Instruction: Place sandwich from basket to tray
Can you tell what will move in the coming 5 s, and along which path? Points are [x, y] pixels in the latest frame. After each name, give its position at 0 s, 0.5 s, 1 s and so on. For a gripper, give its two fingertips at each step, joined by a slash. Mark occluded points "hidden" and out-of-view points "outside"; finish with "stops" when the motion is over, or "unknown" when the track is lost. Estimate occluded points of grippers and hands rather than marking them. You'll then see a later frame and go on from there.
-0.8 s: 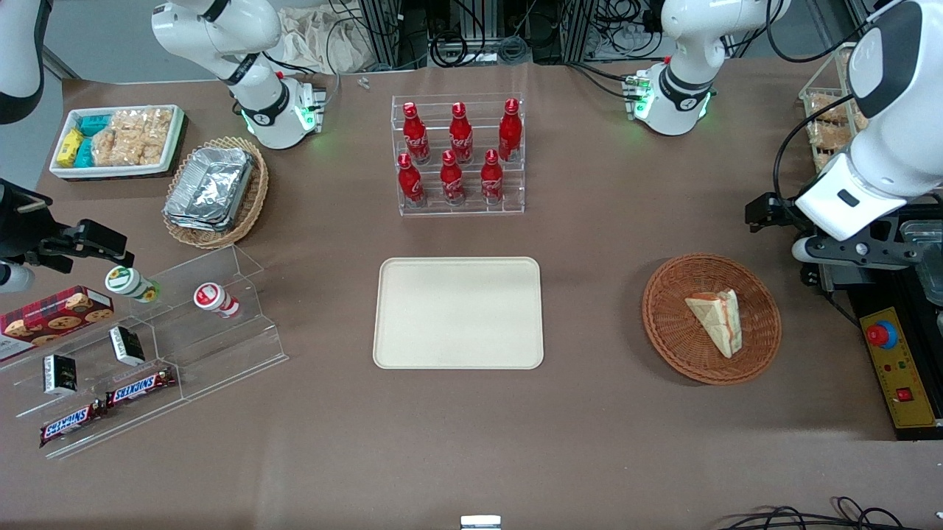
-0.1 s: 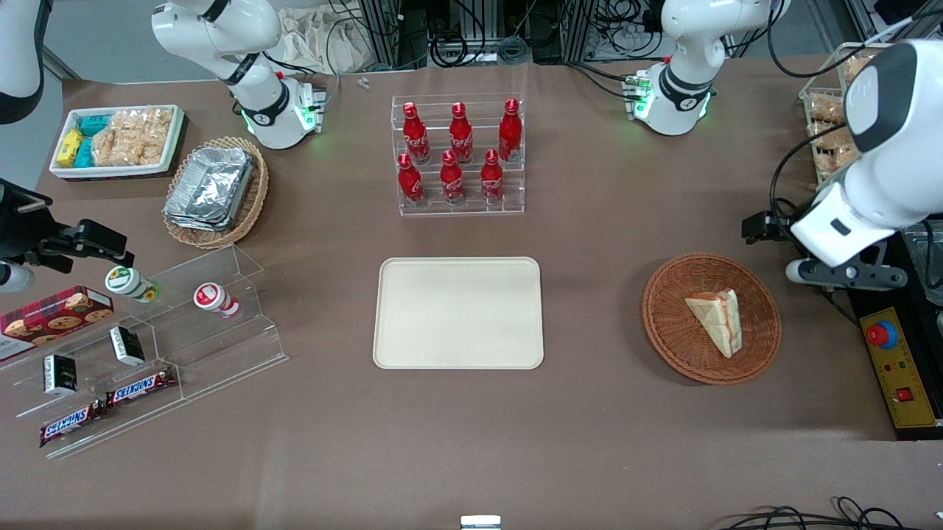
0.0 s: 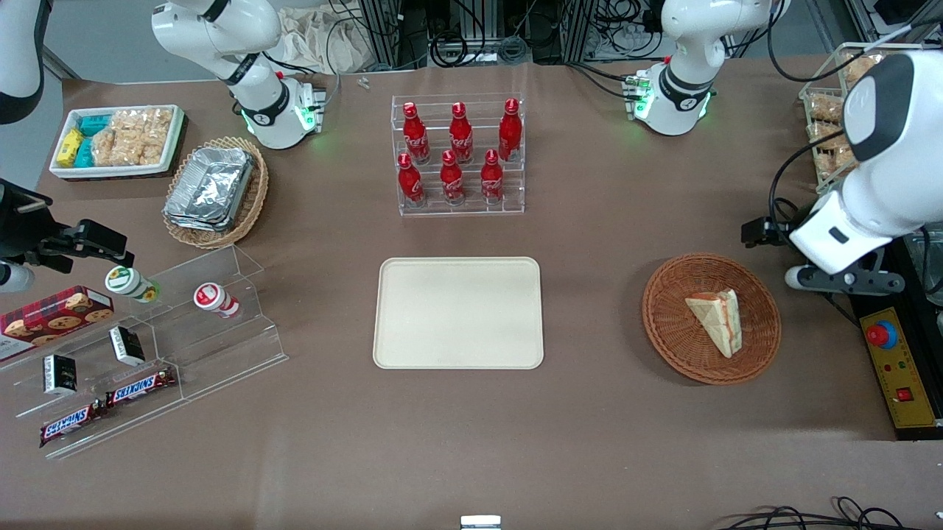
wrapped triangular sandwich: [718, 319] [718, 319] [718, 319] [718, 319] [718, 319] [718, 319] [721, 317] [731, 294] [682, 269] [582, 269] [532, 285]
gripper: [747, 250]/[803, 254] [736, 282]/[788, 282] [728, 305]/[770, 301] [717, 319]/[756, 308] [713, 324]/[749, 311] [706, 326]/[739, 311] [708, 326]/[722, 319] [730, 297]/[739, 293] [684, 254]/[695, 251] [576, 250]/[587, 249] [526, 267]/[535, 266]

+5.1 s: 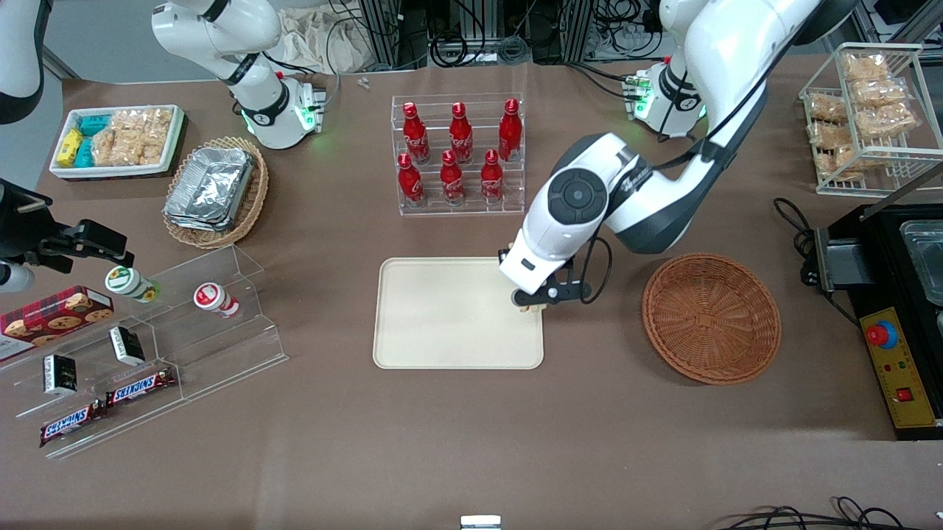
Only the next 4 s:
wrapped triangular sandwich: [526, 287] [517, 306] [514, 310] stops
gripper: [524, 271]/[533, 270] [516, 300]/[525, 300] [508, 308]/[517, 308] [493, 314]/[528, 313] [509, 311]/[551, 306] [537, 278]/[582, 267] [592, 278]/[639, 259] [635, 267]/[687, 253] [730, 242]/[790, 242]

